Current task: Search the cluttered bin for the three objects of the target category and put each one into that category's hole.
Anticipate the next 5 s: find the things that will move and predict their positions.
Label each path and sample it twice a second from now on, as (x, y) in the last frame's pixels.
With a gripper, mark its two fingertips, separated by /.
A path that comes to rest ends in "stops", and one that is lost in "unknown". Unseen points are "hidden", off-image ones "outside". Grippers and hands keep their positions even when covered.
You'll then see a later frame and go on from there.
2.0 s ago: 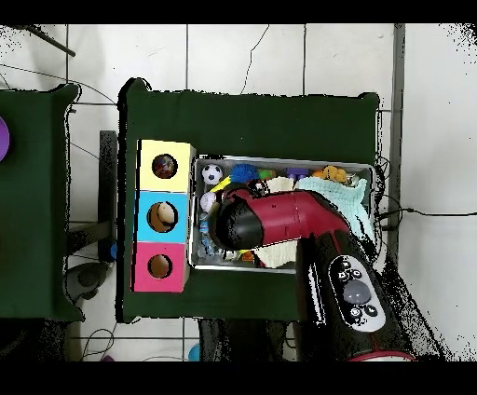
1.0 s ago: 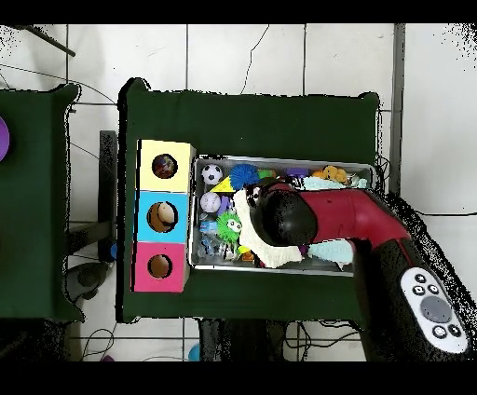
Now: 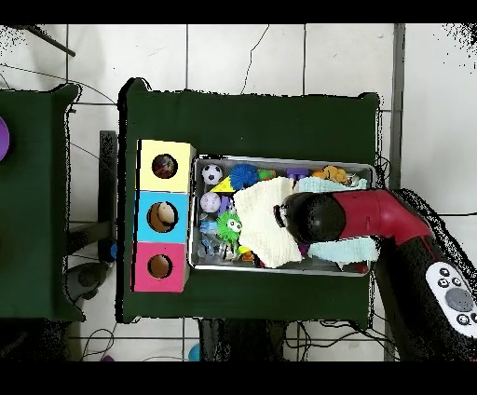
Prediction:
cream cloth: (268, 221) (268, 221) (268, 221) (268, 221) (267, 216) (263, 212) (260, 208) (257, 192) (236, 175) (218, 182) (214, 187)
gripper: (284, 209)/(299, 204) (276, 209)/(290, 203) (277, 207)/(290, 201) (276, 205)/(288, 198) (262, 198)/(274, 192) (266, 189)/(266, 189) (261, 186)/(261, 186) (260, 172)/(260, 172) (233, 164)/(233, 164) (212, 180)/(212, 180) (214, 185)/(214, 185)

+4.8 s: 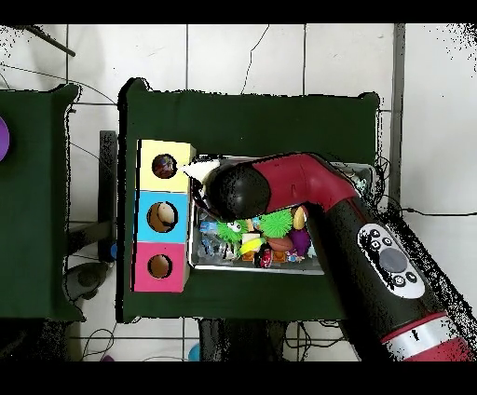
cream cloth: (215, 185) (213, 189) (214, 192) stops
gripper: (212, 184)/(212, 184) (217, 188)/(217, 188) (218, 199)/(230, 189) (225, 200)/(237, 190) (269, 194)/(283, 186) (313, 191)/(328, 184) (317, 185)/(331, 178) (309, 181)/(321, 173) (301, 180)/(312, 172) (305, 183)/(316, 175) (307, 184)/(318, 175)

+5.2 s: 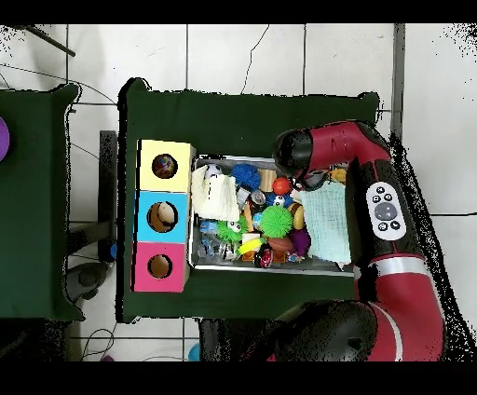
light blue cloth: (336, 220) (338, 222) (338, 222) (338, 222) (338, 222) (338, 223) (337, 226) (318, 217) (282, 198) (240, 186) (229, 183)
gripper: (307, 184)/(318, 175) (309, 190)/(320, 182) (311, 192)/(322, 184) (311, 192)/(322, 184) (316, 189)/(316, 189) (316, 190)/(316, 190) (306, 203)/(306, 203) (282, 191)/(282, 191) (245, 172)/(245, 172) (192, 177)/(192, 177) (182, 188)/(182, 188)

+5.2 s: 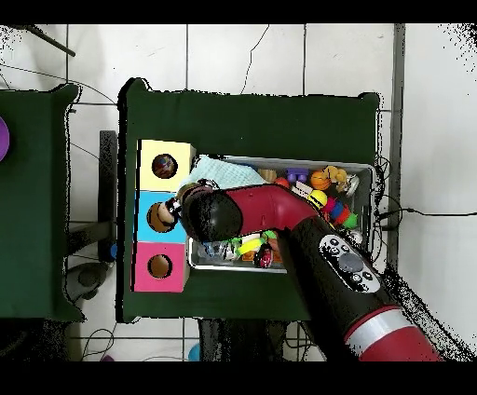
gripper: (181, 195)/(189, 188) (183, 200)/(196, 191) (202, 206)/(215, 197) (229, 209)/(242, 200) (267, 204)/(280, 197) (287, 207)/(300, 199) (301, 218)/(313, 210) (308, 224)/(320, 216) (323, 243)/(335, 236) (323, 261)/(335, 254) (315, 264)/(327, 257)

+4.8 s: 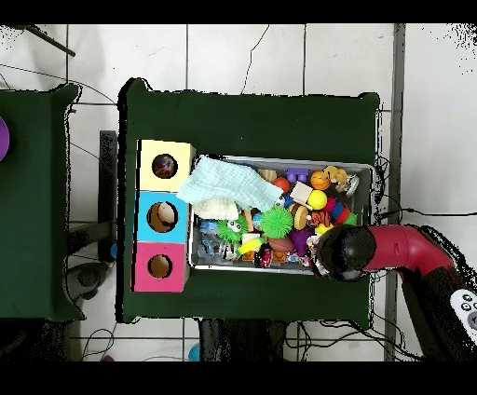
green spiky ball: (277, 221) (277, 221) (277, 221) (277, 221) (277, 221) (277, 221) (275, 219) (272, 214) (268, 207) hidden hidden
gripper: (318, 267)/(330, 259) (313, 260)/(325, 252) (313, 258)/(325, 250) (307, 259)/(318, 251) (302, 258)/(312, 250) (298, 256)/(306, 249) (293, 250)/(293, 250) (286, 243)/(286, 243) (260, 226)/(260, 226) (233, 215)/(233, 215) (222, 204)/(222, 204)

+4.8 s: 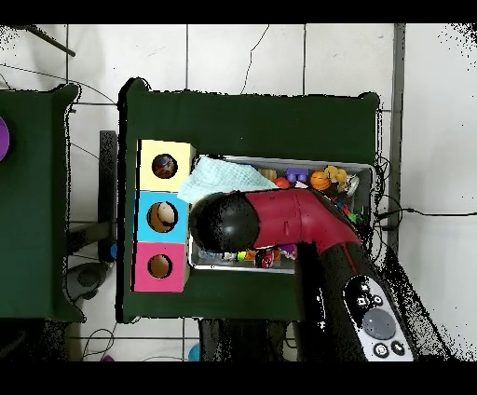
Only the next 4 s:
multicolored frilly ball: hidden hidden hidden hidden hidden (163, 146) (160, 145) (160, 152) (154, 161)
gripper: (225, 209)/(225, 209) (215, 179)/(215, 179) (189, 158)/(189, 158) (161, 159)/(161, 159) (161, 151)/(161, 151) (159, 133)/(159, 133) (153, 138)/(153, 138) (150, 153)/(150, 153) (143, 164)/(143, 164)

